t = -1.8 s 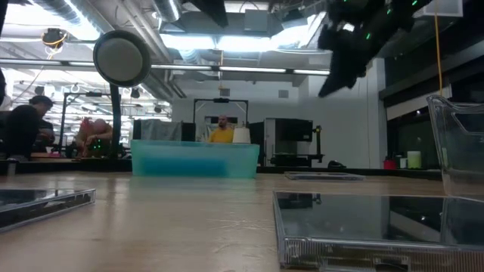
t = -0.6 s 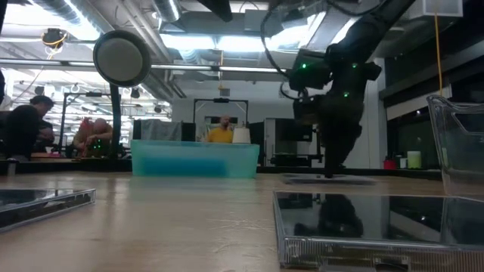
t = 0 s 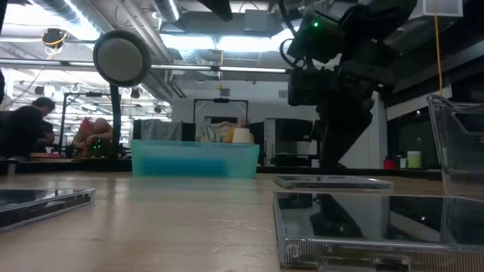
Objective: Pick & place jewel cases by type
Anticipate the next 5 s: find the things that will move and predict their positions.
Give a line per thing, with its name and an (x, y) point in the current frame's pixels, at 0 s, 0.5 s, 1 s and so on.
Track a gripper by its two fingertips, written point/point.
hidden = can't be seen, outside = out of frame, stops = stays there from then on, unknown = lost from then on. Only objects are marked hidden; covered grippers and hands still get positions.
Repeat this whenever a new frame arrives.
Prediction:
clear jewel case with black tray: (333, 182) (333, 182) (333, 182) (318, 182) (304, 182) (292, 182) (280, 181) (274, 181) (274, 181) (278, 171) (282, 160)
robot's left gripper: (229, 21)/(229, 21) (221, 35)/(221, 35) (218, 80)/(218, 79) (232, 110)/(233, 109) (233, 131)/(244, 122) (212, 150)/(231, 138) (212, 157)/(231, 146) (221, 183)/(242, 173) (232, 183)/(253, 171) (236, 165)/(256, 151) (243, 139)/(261, 123)
robot's right gripper: (321, 169)/(321, 169) (343, 154)/(343, 154) (374, 174)/(374, 174) (385, 188)/(384, 188) (357, 187)/(357, 187) (350, 192)/(349, 192) (337, 195)/(337, 195) (331, 195)/(331, 195) stops

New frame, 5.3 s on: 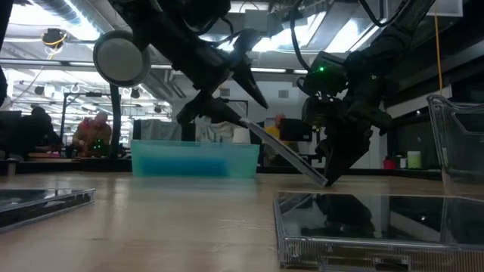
clear jewel case with black tray: (284, 153) (288, 147) (289, 144) (288, 145) (287, 147) (284, 147) (274, 142) hidden hidden hidden hidden
robot's left gripper: (250, 126)/(267, 107) (257, 116)/(274, 98) (263, 111)/(277, 94) (265, 110)/(277, 95) (263, 123)/(274, 111) (265, 122)/(269, 118) (259, 122)/(261, 120) (247, 60)/(249, 59) outside outside outside
robot's right gripper: (332, 195)/(331, 195) (331, 195)/(331, 195) (331, 195)/(331, 195) (330, 195)/(330, 195) (330, 195)/(329, 195) (329, 195)/(329, 195) (333, 177)/(333, 177) (325, 123)/(324, 123) (327, 77)/(327, 77) (332, 56)/(332, 57) (332, 55)/(332, 56)

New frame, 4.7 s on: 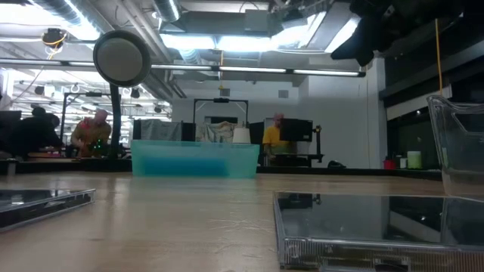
robot's right gripper: (332, 55)/(332, 56) (332, 56)/(332, 56) (332, 56)/(332, 56) (332, 56)/(332, 56) (328, 9)/(328, 9) outside outside outside outside outside outside

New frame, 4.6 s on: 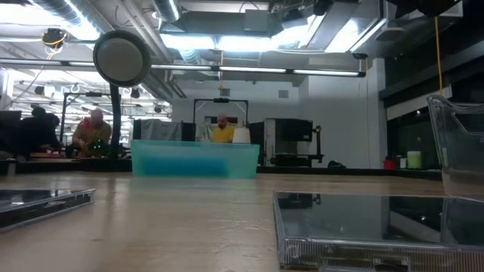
robot's right gripper: outside outside outside outside outside outside outside outside outside outside/(471, 89) (395, 26)/(372, 38)

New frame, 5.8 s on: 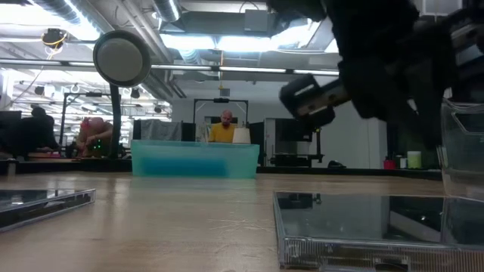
clear jewel case with black tray: (384, 228) (363, 217) (342, 205) (321, 193) (294, 186) (278, 181) (278, 181) (278, 181) (278, 181) (278, 181) (271, 181)
robot's left gripper: outside outside outside outside outside (223, 7)/(223, 7) (194, 53)/(195, 53) (198, 103)/(199, 103) (204, 123)/(205, 122) (213, 141)/(222, 133) (211, 170)/(229, 155)
robot's right gripper: (425, 135)/(423, 135) (368, 183)/(367, 184) (313, 184)/(313, 184) (294, 183)/(294, 183) (276, 175)/(276, 175) (252, 129)/(251, 129) (275, 100)/(275, 100) (314, 139)/(314, 140) (332, 165)/(332, 165) (332, 184)/(332, 184) (316, 181)/(316, 181)

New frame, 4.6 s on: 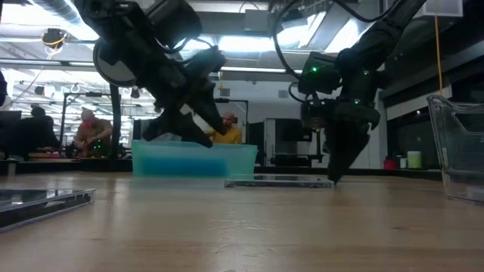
clear jewel case with black tray: (278, 181) (269, 181) (266, 181) (264, 181) (264, 181) (264, 181) (265, 181) (262, 162) (262, 151) (264, 146) (266, 149)
robot's left gripper: (212, 146)/(224, 134) (215, 173)/(234, 157) (216, 178)/(236, 162) (203, 190)/(224, 176) (193, 194)/(215, 182) (203, 193)/(224, 179) (218, 178)/(235, 164) (227, 143)/(242, 129) (240, 123)/(254, 108) (247, 124)/(261, 108) (248, 133)/(254, 126)
robot's right gripper: (330, 185)/(330, 185) (312, 181)/(312, 181) (312, 190)/(312, 190) (311, 190)/(311, 190) (312, 191)/(312, 191) (309, 189)/(309, 190) stops

